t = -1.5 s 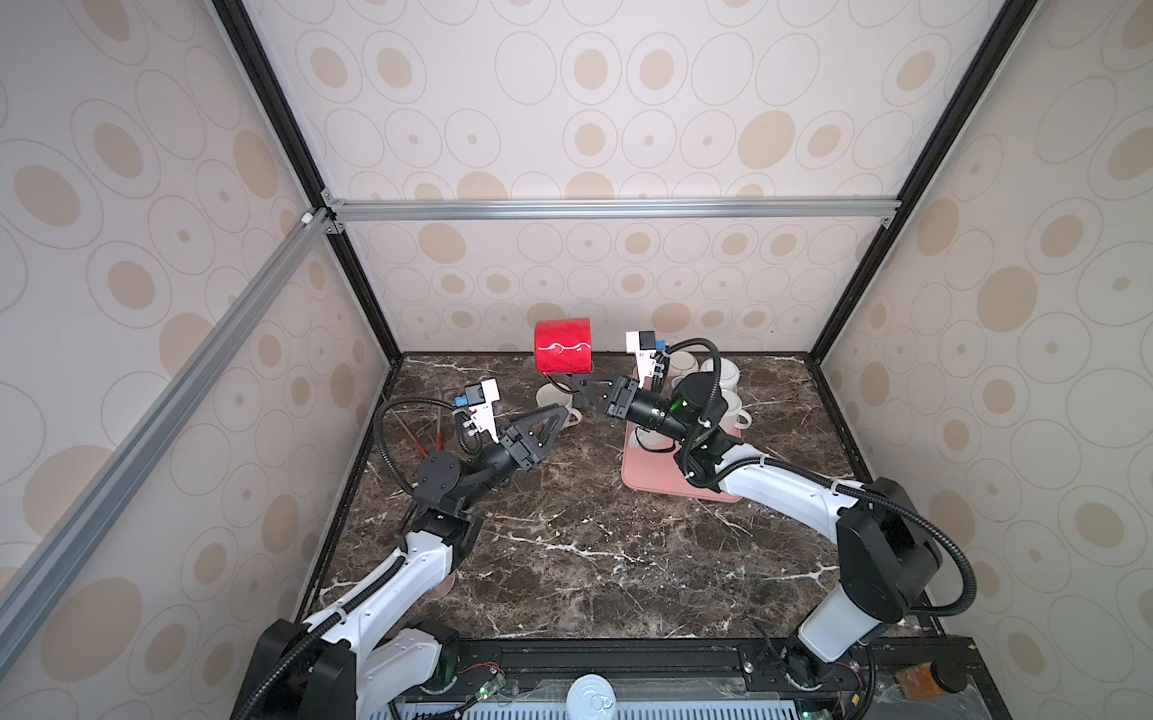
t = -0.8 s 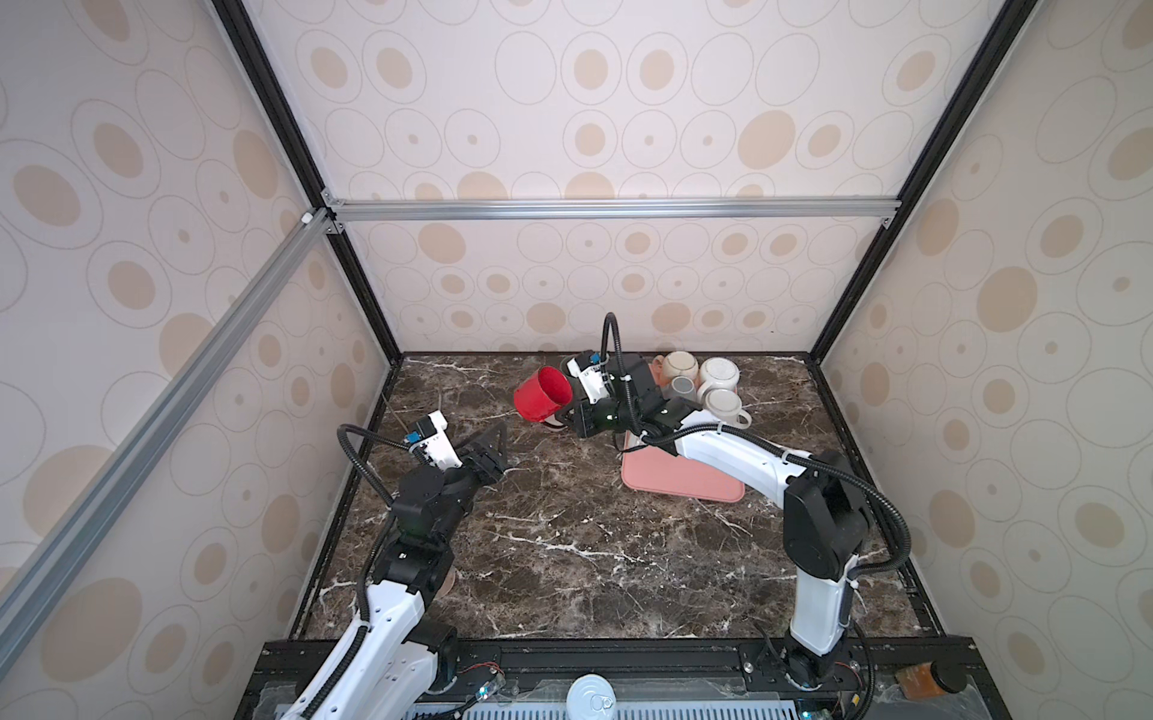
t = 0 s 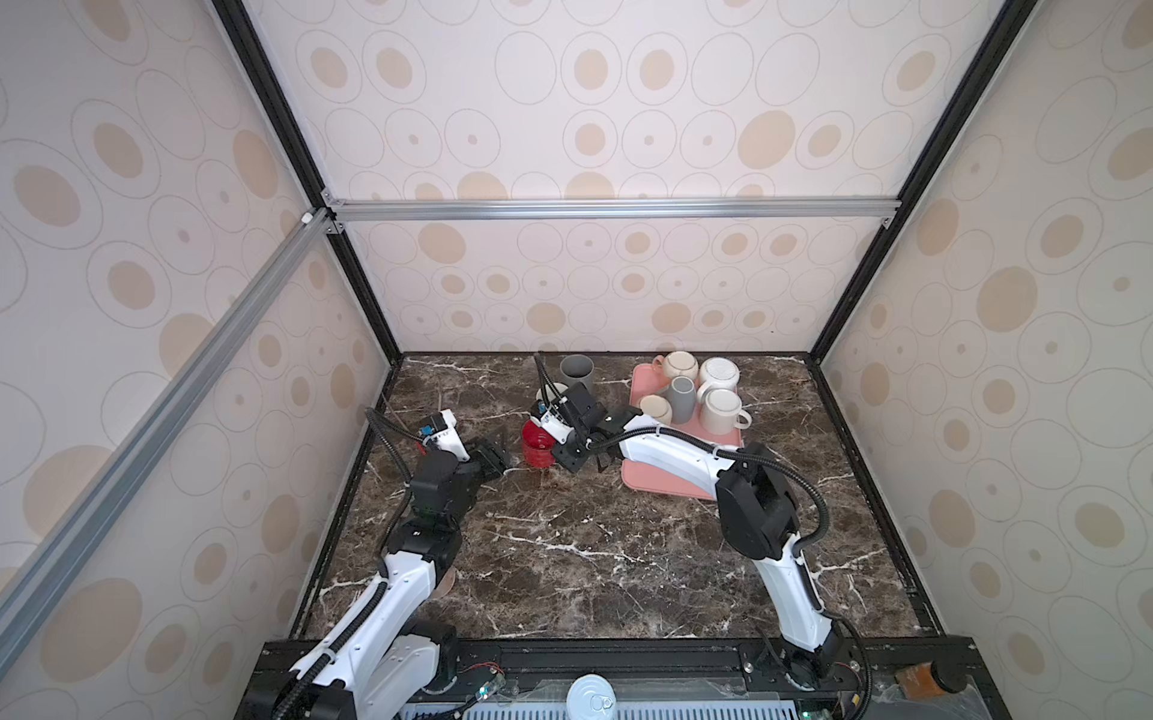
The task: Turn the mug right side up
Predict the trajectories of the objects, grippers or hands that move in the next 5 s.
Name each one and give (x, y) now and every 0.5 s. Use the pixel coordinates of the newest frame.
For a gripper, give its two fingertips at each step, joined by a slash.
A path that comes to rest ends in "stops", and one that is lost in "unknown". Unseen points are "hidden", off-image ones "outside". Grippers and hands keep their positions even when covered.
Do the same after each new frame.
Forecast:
cream and white mug: (652, 421) hidden hidden hidden (652, 421) (652, 421) (654, 421) (659, 431) (663, 443) stops
robot's left gripper: (479, 438)/(503, 428) (483, 438)/(507, 428) (487, 437)/(509, 427) (506, 433)/(524, 426) (577, 432)/(596, 431) (611, 431)/(632, 437) (628, 431)/(646, 439) (640, 439)/(646, 442) (648, 467)/(654, 471) stops
robot's right gripper: (555, 450)/(559, 446) (561, 445)/(564, 440) (562, 437)/(570, 426) (597, 420)/(609, 410) (679, 440)/(694, 436) (724, 467)/(740, 468) (728, 466)/(744, 468) (736, 470)/(753, 471) (737, 473)/(754, 475) stops

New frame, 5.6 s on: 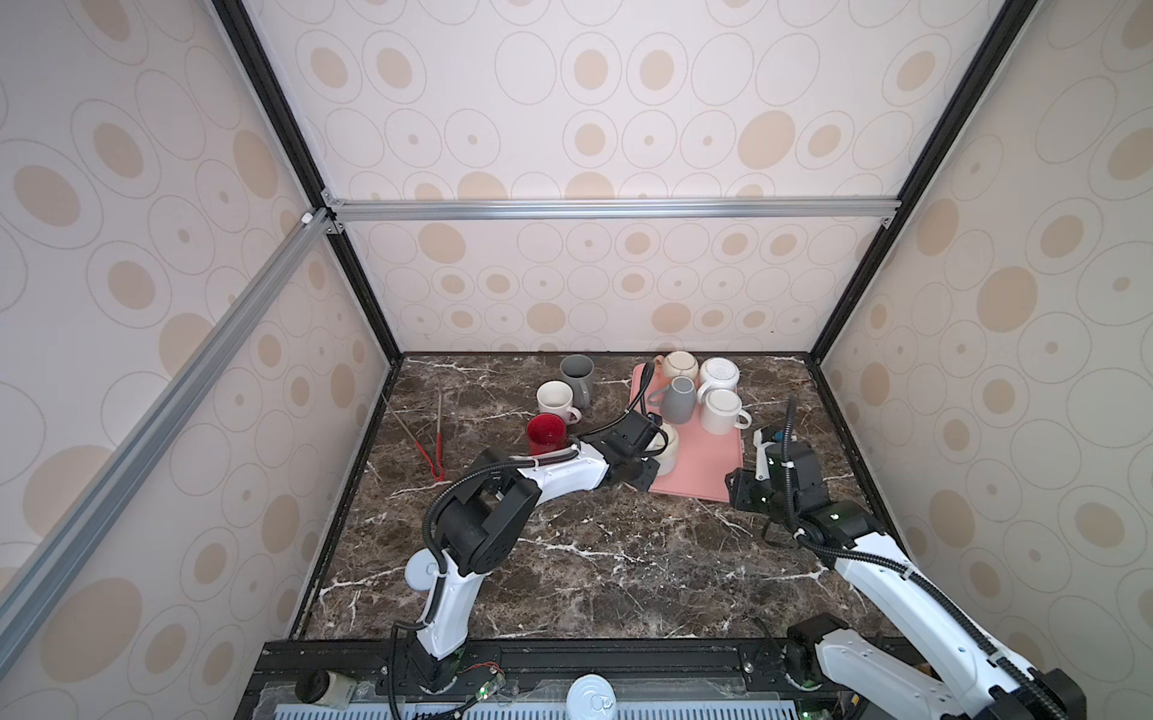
cream and white mug: (658, 448) (658, 434) (645, 436) (638, 425) (638, 404) (651, 428) (662, 451) (655, 441) (635, 405) (623, 374) (631, 362)
robot's left gripper: (642, 467)/(648, 470) (644, 456)/(651, 458) (636, 457)/(642, 457) (635, 453)/(641, 452) (634, 423)/(639, 424) (644, 475)/(650, 478) (642, 462)/(658, 472) (643, 463)/(649, 466) (637, 449)/(644, 451) (626, 398)/(629, 397) (632, 387)/(632, 386)
robot's right gripper: (729, 476)/(747, 478) (732, 475)/(751, 478) (731, 472)/(749, 476) (710, 467)/(726, 471) (687, 453)/(697, 457) (698, 474)/(710, 481) (694, 473)/(708, 480) (695, 474)/(709, 481) (695, 465)/(708, 472) (678, 441)/(686, 446) (660, 403)/(665, 407)

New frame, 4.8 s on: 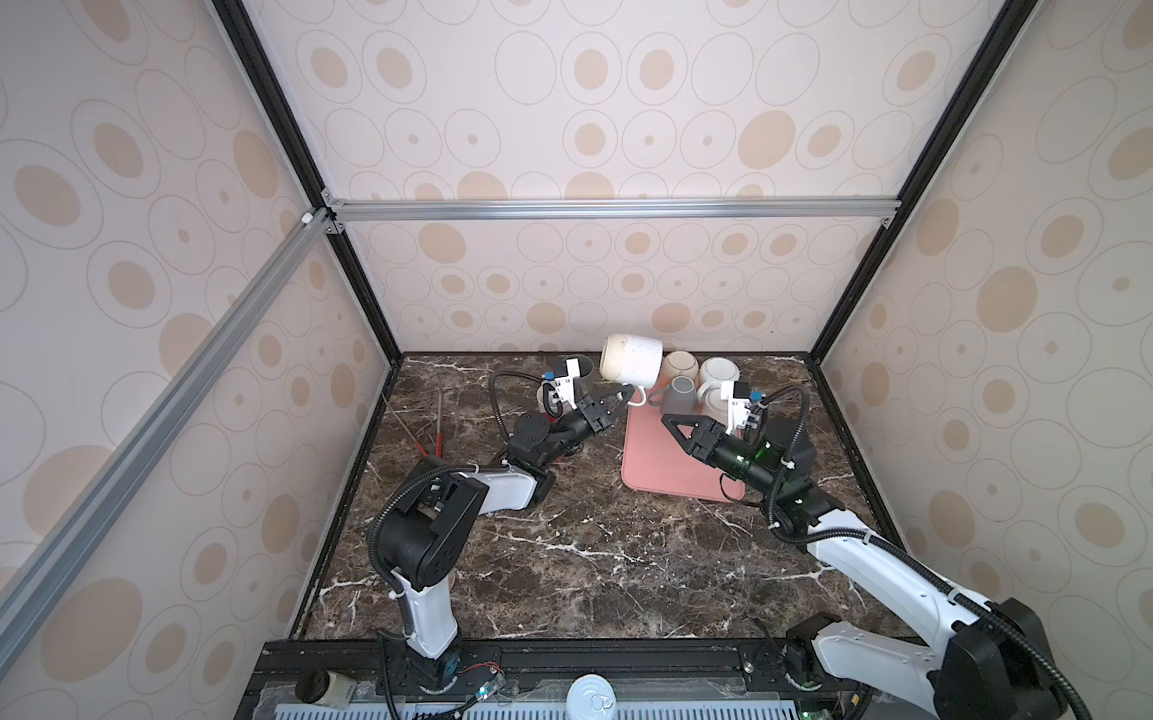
cream and white mug: (631, 364) (631, 360) (629, 357) (622, 353) (614, 353) (618, 351) (581, 386) (531, 446) (527, 477) stops
robot's left gripper: (632, 390)/(632, 389) (633, 388)/(633, 386) (635, 386)/(634, 385) (630, 382)/(630, 380) (618, 386)/(617, 384) (601, 388)/(600, 387) (539, 399)/(546, 395) (479, 434)/(488, 426) (473, 445)/(482, 436) (478, 454)/(487, 446) (479, 459)/(489, 451)
robot's right gripper: (665, 419)/(671, 422) (646, 396)/(650, 400) (637, 389)/(639, 392) (631, 385)/(632, 386) (622, 387)/(622, 388) (629, 379)/(629, 379) (598, 413)/(601, 413) (542, 465)/(546, 461) (541, 493)/(545, 487) (545, 484)/(548, 478) (548, 477)/(555, 462)

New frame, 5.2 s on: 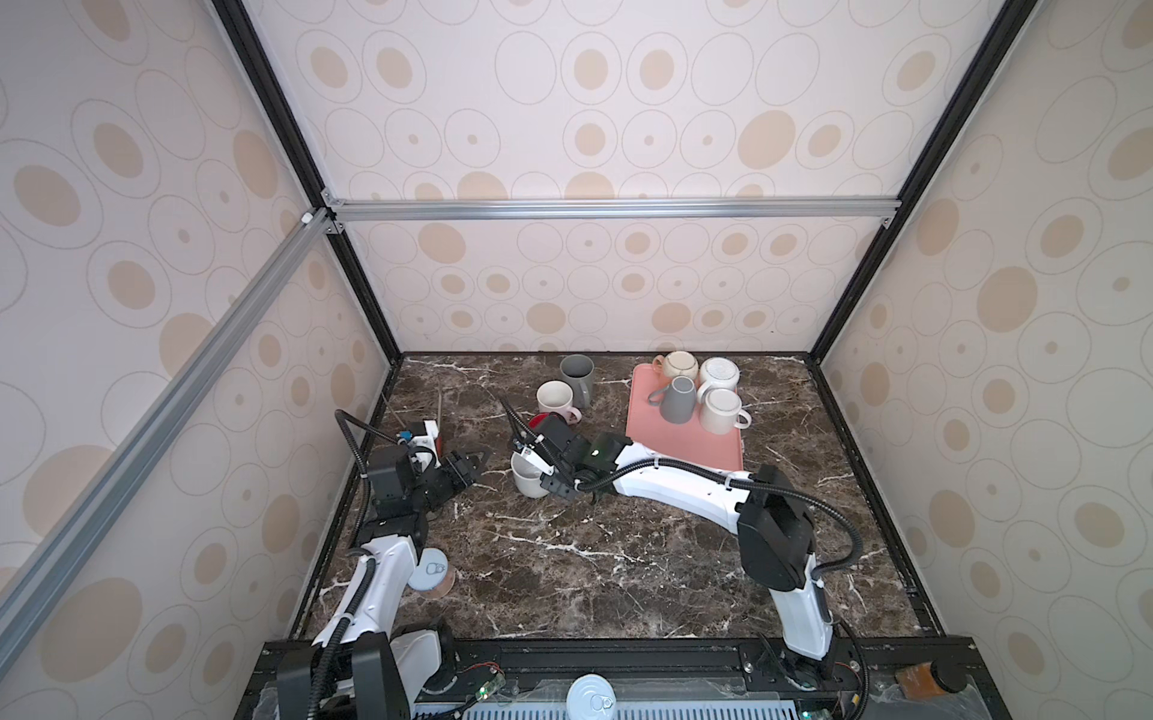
white mug with red interior: (724, 412) (724, 412) (724, 412) (724, 412) (722, 415) (704, 439) (686, 462) (676, 468) (666, 466) stops
robot's left gripper: (478, 458)/(488, 450) (501, 442)/(512, 436) (563, 432)/(577, 430) (630, 436)/(645, 439) (633, 430)/(649, 434) (624, 444)/(639, 448) (623, 449)/(639, 454) (618, 461)/(636, 465) (614, 468)/(633, 472) (617, 469)/(636, 475) (645, 471)/(663, 481)
robot's right gripper: (549, 472)/(557, 456) (575, 442)/(586, 428) (707, 405)/(724, 404) (733, 386)/(758, 393) (719, 385)/(742, 389) (709, 406)/(723, 408) (689, 446)/(704, 453) (682, 465)/(699, 473) (641, 471)/(658, 477) (659, 464)/(678, 469) (692, 475)/(713, 482)

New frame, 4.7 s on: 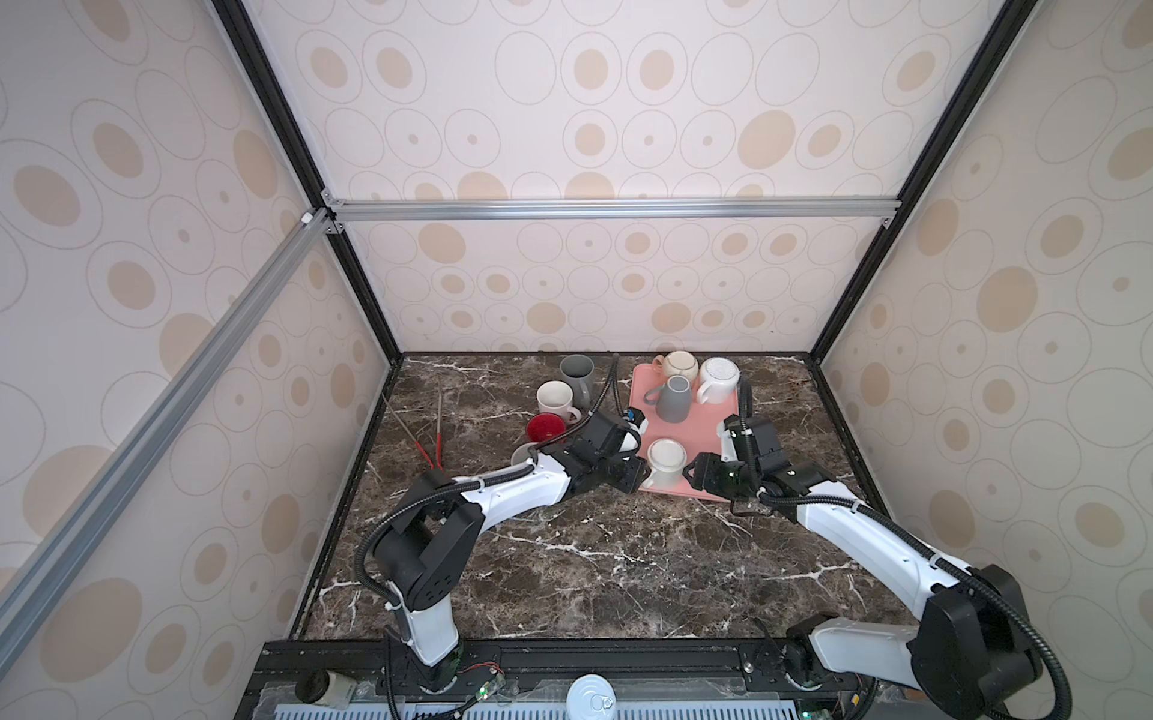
white mug with red interior: (663, 463) (666, 463) (662, 458) (659, 457) (652, 445) (647, 414) (632, 372) (632, 369) (630, 362) (624, 357) (622, 356)
robot's left gripper: (632, 465)/(651, 474) (643, 475)/(660, 485) (647, 470)/(655, 475) (649, 471)/(655, 474) (643, 462)/(648, 464) (640, 430)/(645, 429) (629, 396)/(632, 395) (627, 394)/(629, 394) (626, 390)/(627, 390) (621, 387)/(622, 388) (615, 386)/(621, 390)
robot's right gripper: (684, 469)/(704, 476) (694, 475)/(715, 482) (695, 478)/(715, 485) (691, 481)/(710, 489) (693, 477)/(709, 488) (686, 442)/(696, 450) (674, 424)/(679, 430) (655, 410)/(656, 416) (637, 395)/(636, 400) (624, 388)/(623, 389) (624, 388)/(623, 388)

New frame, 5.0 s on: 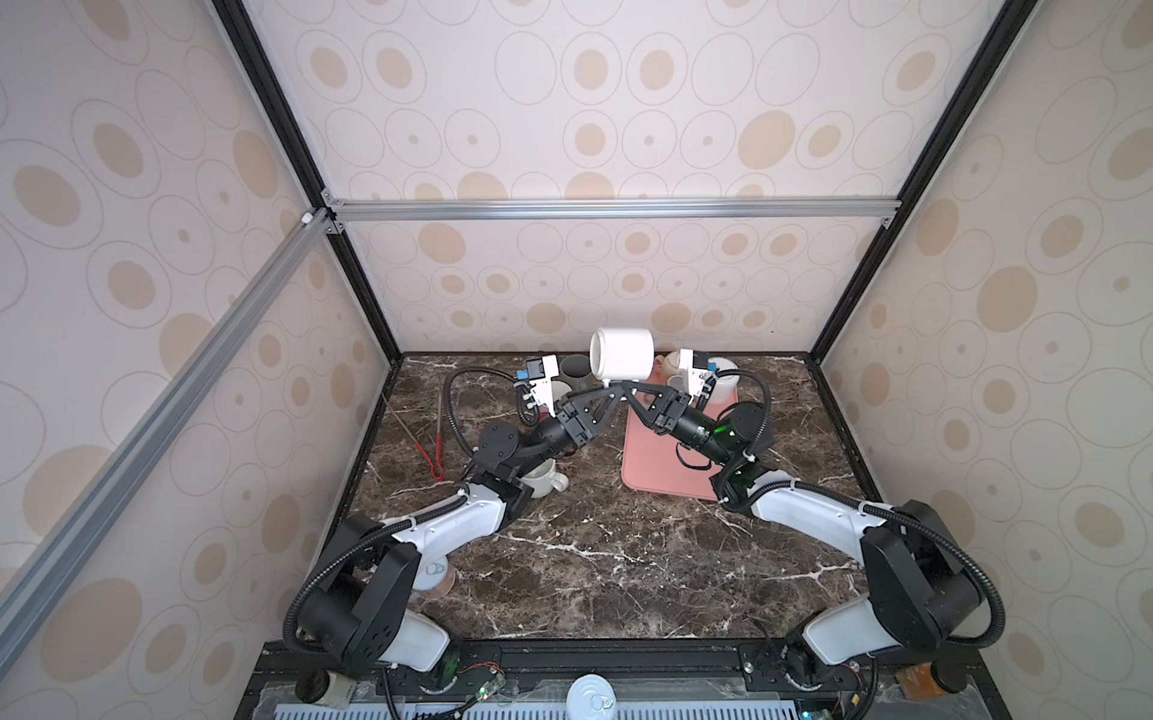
white mug with red interior: (622, 356) (617, 349) (619, 363) (624, 380) (625, 376) (615, 385) stops
light gray mug: (672, 398) hidden hidden hidden (672, 398) (672, 398) (672, 398) (672, 398) (670, 400) (667, 415) (667, 437)
robot's left gripper: (615, 386)/(621, 390) (581, 382)/(594, 387) (552, 384)/(568, 386) (547, 392)/(561, 392) (551, 398)/(564, 398) (552, 397)/(564, 396) (552, 398)/(564, 396) (571, 392)/(584, 391) (586, 401)/(600, 402) (596, 403)/(610, 405) (615, 418)/(632, 428)
robot's right gripper: (624, 388)/(623, 388) (621, 373)/(622, 374) (630, 379)/(634, 378) (632, 398)/(637, 396) (634, 388)/(639, 386) (622, 401)/(626, 400) (612, 398)/(626, 393) (631, 364)/(651, 359) (663, 371)/(687, 370) (664, 384)/(679, 383) (657, 415)/(672, 412)

